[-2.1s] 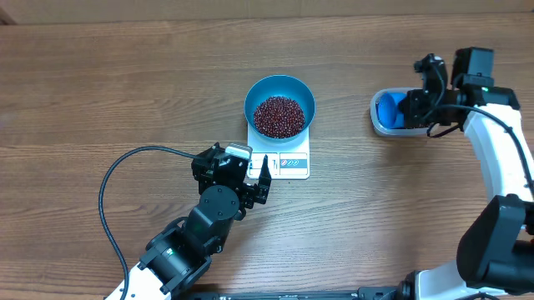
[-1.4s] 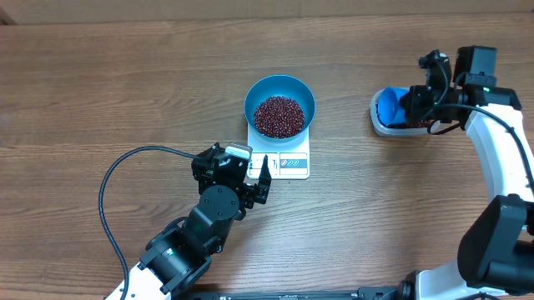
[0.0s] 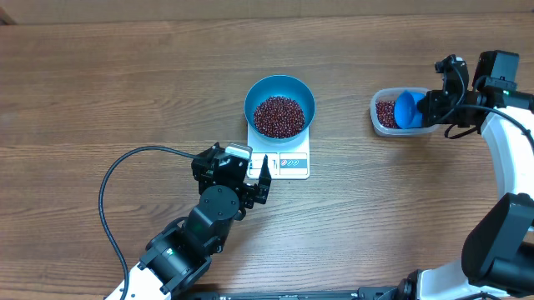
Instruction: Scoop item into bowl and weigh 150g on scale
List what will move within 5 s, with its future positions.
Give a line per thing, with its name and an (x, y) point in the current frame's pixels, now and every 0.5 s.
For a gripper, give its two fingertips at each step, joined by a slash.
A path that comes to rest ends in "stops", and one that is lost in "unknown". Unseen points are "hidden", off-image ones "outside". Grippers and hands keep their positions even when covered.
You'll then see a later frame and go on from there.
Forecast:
blue plastic scoop: (415, 109) (404, 110) (405, 110) (414, 107) (414, 92) (362, 81) (317, 80) (310, 79) (313, 77) (320, 77) (322, 77)
robot's right gripper: (421, 105)/(421, 105) (403, 107)/(403, 107) (409, 106)/(409, 106) (422, 107)/(422, 107) (432, 83)/(432, 83) (363, 77)/(363, 77) (314, 86)/(314, 86) (312, 80)/(312, 80) (314, 80)/(314, 80) (319, 77)/(319, 77) (347, 72)/(347, 72)

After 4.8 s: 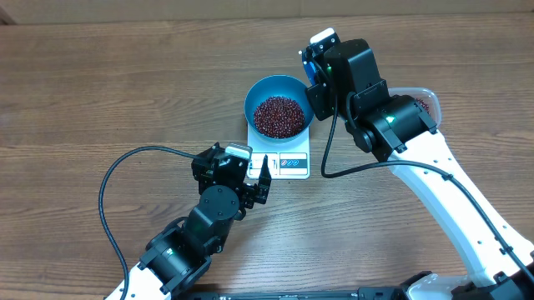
blue plastic scoop: (322, 77) hidden (408, 119) (412, 118) stops
robot's left gripper: (220, 145)/(265, 158) (220, 145)/(265, 158) (220, 145)/(265, 158) (220, 145)/(265, 158) (217, 153)/(261, 167) (215, 157)/(259, 170) (215, 157)/(259, 170) (215, 157)/(259, 170) (215, 157)/(259, 170) (215, 158)/(258, 171) (208, 167)/(250, 182)
robot's right gripper: (321, 76)/(321, 76) (392, 76)/(397, 77) (376, 73)/(411, 82) (374, 73)/(413, 82) stops

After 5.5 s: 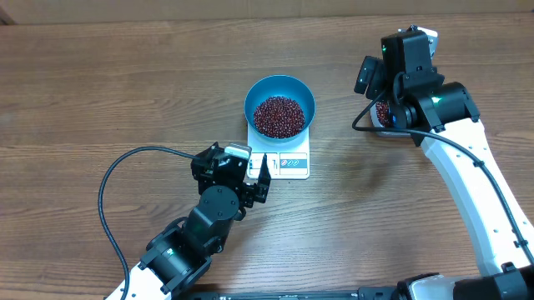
robot's left gripper: (219, 144)/(264, 156) (233, 146)/(277, 163) (232, 166)/(272, 185) (230, 173)/(270, 192) (234, 155)/(275, 174) (233, 149)/(275, 170) (173, 128)/(222, 143) (123, 153)/(179, 159) (136, 171)/(183, 172) (139, 174)/(186, 177) (139, 174)/(186, 177)

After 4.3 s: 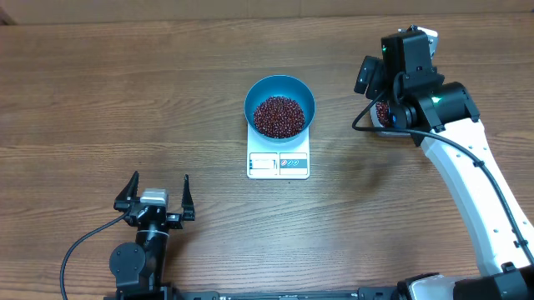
robot's right gripper: (371, 72)/(417, 83) (371, 72)/(417, 83) (371, 72)/(417, 83) (370, 73)/(416, 85) (387, 115)/(426, 125) (382, 157)/(424, 158) (390, 164)/(433, 166) (382, 168)/(427, 164) (389, 167)/(435, 164) stops

